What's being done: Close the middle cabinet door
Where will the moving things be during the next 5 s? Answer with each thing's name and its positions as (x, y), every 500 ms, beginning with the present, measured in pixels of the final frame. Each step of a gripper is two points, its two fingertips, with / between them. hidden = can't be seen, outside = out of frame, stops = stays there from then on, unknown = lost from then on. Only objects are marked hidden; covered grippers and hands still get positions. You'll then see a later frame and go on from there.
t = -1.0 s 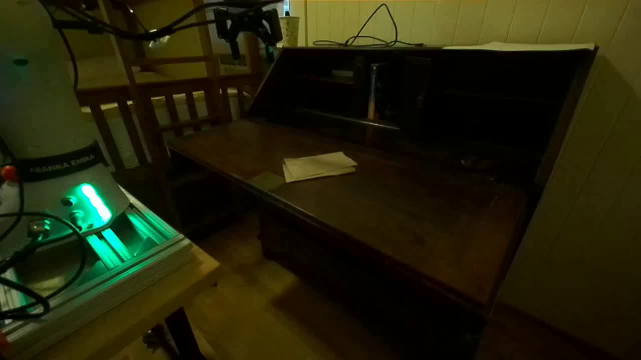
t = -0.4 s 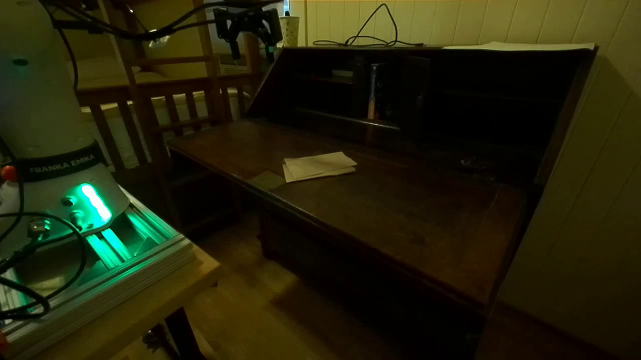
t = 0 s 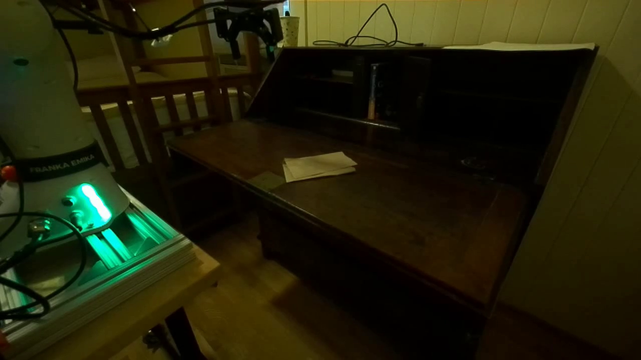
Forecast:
gripper: (271, 61)/(240, 58) (286, 49)/(248, 46) (340, 17)/(301, 23) (354, 9)/(316, 19) (404, 10)/(366, 26) (421, 31)/(386, 39) (432, 39)/(396, 46) (446, 30)/(408, 40) (448, 32)/(411, 40) (456, 50)/(418, 55) (446, 60)/(411, 64)

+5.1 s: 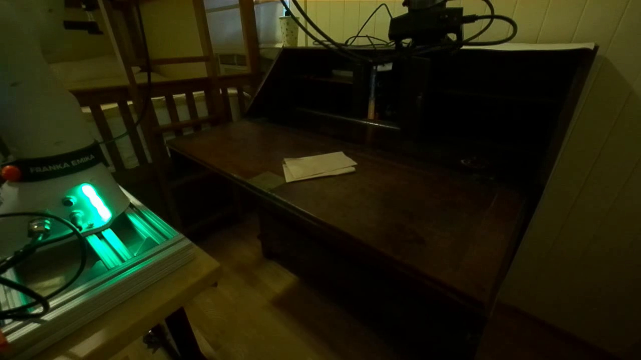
small dark wooden cabinet door: (415, 97) (413, 97) (409, 97) (394, 98) (384, 96) (382, 94) stops
gripper: (446, 62)/(411, 65) (445, 64)/(411, 66) (421, 68)/(390, 65) (389, 60)/(361, 51) (374, 71)/(348, 59) (387, 67)/(360, 62) (388, 67)/(361, 62) (369, 71)/(343, 63) (383, 70)/(357, 70) (387, 77)/(361, 81) (393, 72)/(364, 75)

